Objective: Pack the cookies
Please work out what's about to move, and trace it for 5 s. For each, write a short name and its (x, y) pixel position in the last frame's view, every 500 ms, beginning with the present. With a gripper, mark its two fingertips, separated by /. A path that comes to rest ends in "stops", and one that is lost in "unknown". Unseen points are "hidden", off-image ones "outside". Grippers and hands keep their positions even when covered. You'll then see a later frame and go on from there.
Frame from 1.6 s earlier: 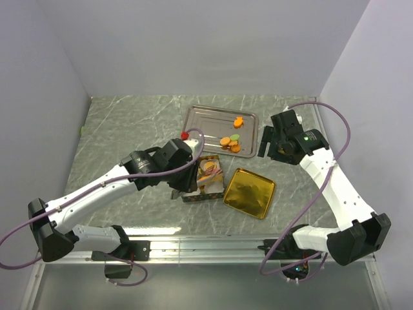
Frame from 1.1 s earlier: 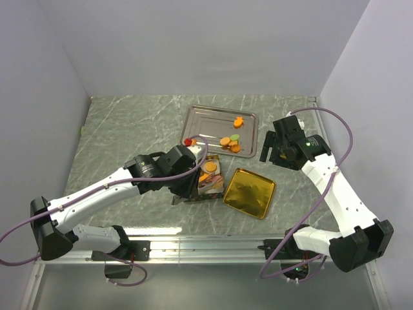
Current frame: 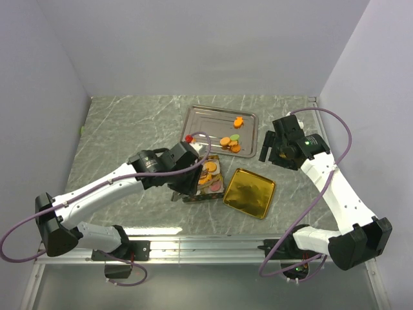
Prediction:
orange flower-shaped cookie: (193, 142) hidden hidden hidden hidden hidden hidden (192, 143) (183, 150) (189, 180) (192, 190)
metal tongs: (196, 188) (192, 167) (189, 147) (190, 145) (188, 144) (186, 147) (186, 147) (186, 145) (173, 163) (174, 191) (173, 199)
robot's left gripper: (186, 187)/(196, 191) (181, 151)/(191, 152) (178, 149)/(188, 150) (180, 151)/(191, 152) (179, 150)/(190, 151) (180, 153)/(189, 153) (182, 150)/(189, 151) (181, 143)/(188, 144) (165, 170)/(173, 170) (167, 195)/(175, 196) (163, 204)/(172, 205)
robot's right gripper: (263, 159)/(284, 165) (263, 163)/(283, 169) (263, 167)/(283, 174) (263, 168)/(283, 175) (263, 169)/(283, 176) (262, 169)/(282, 175) (261, 165)/(281, 172) (259, 163)/(279, 169) (257, 150)/(277, 156) (255, 145)/(275, 150) (255, 145)/(275, 151)

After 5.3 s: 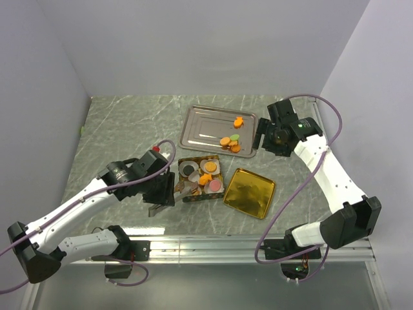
metal tongs: (173, 199) (172, 175) (162, 152) (150, 139) (148, 147) (148, 154) stops
green Santa tin lid with gold inside: (250, 193) (250, 193) (250, 193) (250, 193) (250, 193) (250, 193) (250, 193) (250, 193) (250, 194) (261, 184) (252, 143)
robot's left gripper: (163, 202)/(174, 203) (164, 179)/(178, 181) (147, 154)/(161, 152) (143, 146)/(155, 143) (143, 158)/(155, 155) (143, 164)/(156, 161) (138, 160)/(156, 154) (136, 155)/(153, 148) (135, 163)/(152, 157) (136, 163)/(152, 157) (145, 134)/(160, 126)
robot's right gripper: (256, 148)/(276, 153) (258, 151)/(279, 156) (261, 164)/(281, 170) (261, 169)/(281, 176) (257, 175)/(276, 181) (246, 175)/(264, 182) (235, 171)/(251, 177) (228, 170)/(242, 174) (233, 176)/(237, 177) (241, 175)/(241, 175) (244, 122)/(244, 122)

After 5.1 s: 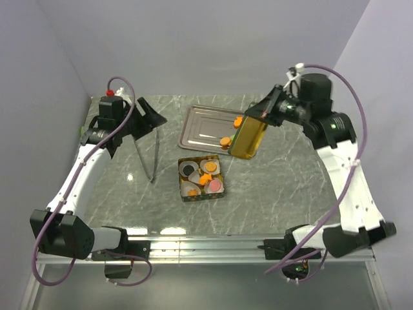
green Santa tin lid with gold inside: (248, 134) (220, 111) (208, 110) (202, 106) (202, 104) (192, 116) (191, 126) (196, 146) (200, 165) (202, 175) (201, 173)
robot's left gripper: (152, 129)/(166, 120) (180, 117)/(181, 108) (185, 111)/(179, 104) (192, 117)/(188, 112) (188, 115)/(185, 111) (180, 114)/(180, 114) (178, 126)/(178, 125) (183, 146)/(183, 145) (181, 175)/(187, 167) (178, 181)/(185, 174) (175, 182)/(183, 174)
robot's right gripper: (245, 112)/(245, 112) (234, 86)/(234, 86) (229, 90)/(229, 90) (220, 84)/(220, 84) (223, 80)/(223, 80) (217, 101)/(212, 109) (217, 119)/(214, 126) (207, 142)/(207, 144) (209, 165)/(210, 166) (209, 169)/(210, 171) (208, 168)/(209, 169)

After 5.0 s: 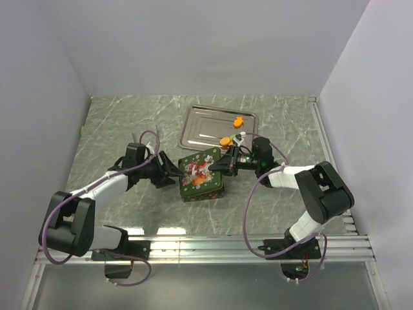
green Santa tin lid with gold inside: (201, 173) (200, 176) (202, 176) (206, 176) stops
robot's left gripper: (175, 182)/(183, 174) (177, 182)/(185, 174) (177, 181)/(185, 173) (179, 178)/(186, 172) (181, 176)/(189, 170) (182, 177)/(190, 171) (182, 176)/(190, 169) (182, 174)/(190, 168) (183, 176)/(191, 169) stops
robot's right gripper: (208, 168)/(209, 169) (208, 172)/(210, 176) (208, 172)/(215, 177) (215, 175)/(224, 179) (218, 173)/(231, 176) (221, 174)/(234, 177) (223, 178)/(232, 181) (222, 174)/(230, 177) stops

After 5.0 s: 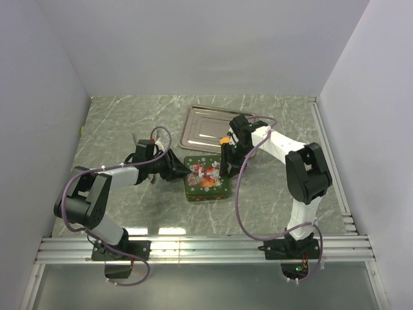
green Santa tin lid with gold inside: (207, 176) (204, 178) (205, 178) (205, 178) (202, 178) (203, 178) (203, 178) (203, 178) (202, 178) (200, 179) (198, 179)
square cookie tin with paper cups: (207, 179) (205, 180) (205, 180) (205, 180) (202, 181) (203, 181) (203, 181) (203, 181) (202, 181) (200, 181) (198, 181)
robot's left gripper: (185, 176)/(190, 172) (176, 178)/(185, 173) (166, 181)/(176, 176) (165, 181)/(176, 176) (169, 176)/(177, 172) (182, 152)/(182, 152) (183, 151)/(183, 151) (172, 162)/(172, 162) (168, 176)/(168, 176) (177, 180)/(177, 180) (171, 179)/(171, 178)
robot's right gripper: (219, 175)/(228, 177) (217, 175)/(226, 177) (216, 175)/(227, 178) (214, 170)/(226, 173) (210, 171)/(222, 174) (208, 170)/(219, 173) (210, 163)/(222, 167) (222, 169)/(232, 173) (221, 170)/(226, 172) (215, 170)/(220, 172) (213, 171)/(217, 173)

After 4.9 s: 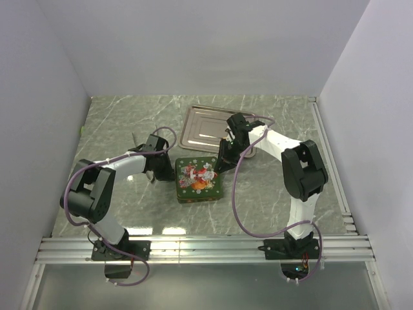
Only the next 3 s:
robot's left gripper: (175, 179)/(175, 178) (157, 170)/(157, 169) (157, 158)/(159, 156) (163, 142)/(175, 137) (182, 137)/(197, 134) (191, 138)/(212, 140) (189, 130)/(212, 132)
robot's right gripper: (214, 170)/(219, 172) (210, 172)/(214, 174) (205, 160)/(216, 163) (212, 145)/(224, 146) (231, 157)/(243, 155) (245, 162)/(258, 161) (246, 162)/(260, 162)

